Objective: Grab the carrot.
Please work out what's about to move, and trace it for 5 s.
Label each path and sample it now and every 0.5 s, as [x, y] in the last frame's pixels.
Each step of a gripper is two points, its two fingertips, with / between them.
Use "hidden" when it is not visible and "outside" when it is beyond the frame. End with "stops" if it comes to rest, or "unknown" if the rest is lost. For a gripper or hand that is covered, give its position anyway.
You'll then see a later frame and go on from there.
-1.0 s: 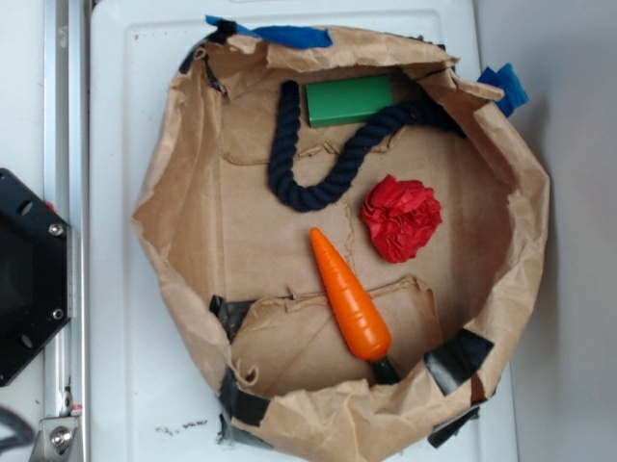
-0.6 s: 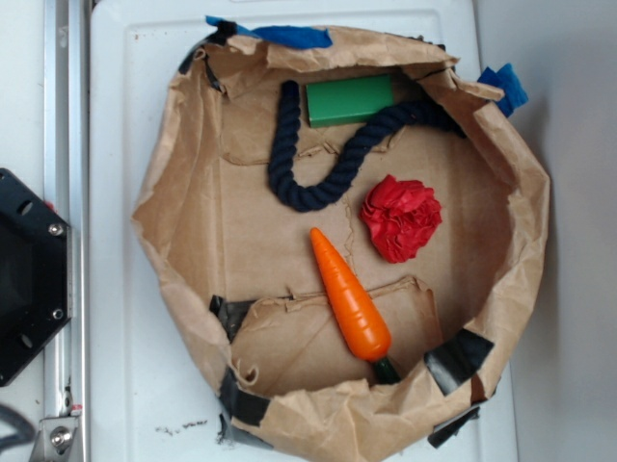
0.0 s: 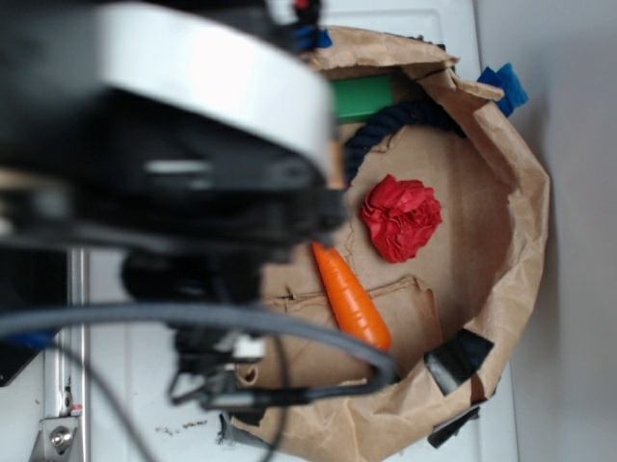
orange toy carrot: [353, 304] [353, 304] [353, 304] [353, 304] [353, 304] [353, 304] hidden hidden hidden [351, 310] [342, 284]
red crumpled paper ball: [401, 218] [401, 218] [401, 218] [401, 218] hidden hidden hidden hidden [401, 218] [391, 193] [401, 182]
robot's right gripper: [232, 169]/[231, 315] [311, 231]/[248, 338] [313, 229]/[250, 337] [342, 256]/[276, 354] [358, 247]/[305, 345] [386, 213]/[338, 298] [361, 289]/[295, 354] [364, 309]/[295, 375] [381, 301]/[316, 365] [370, 296]/[324, 340] [359, 272]/[318, 321]

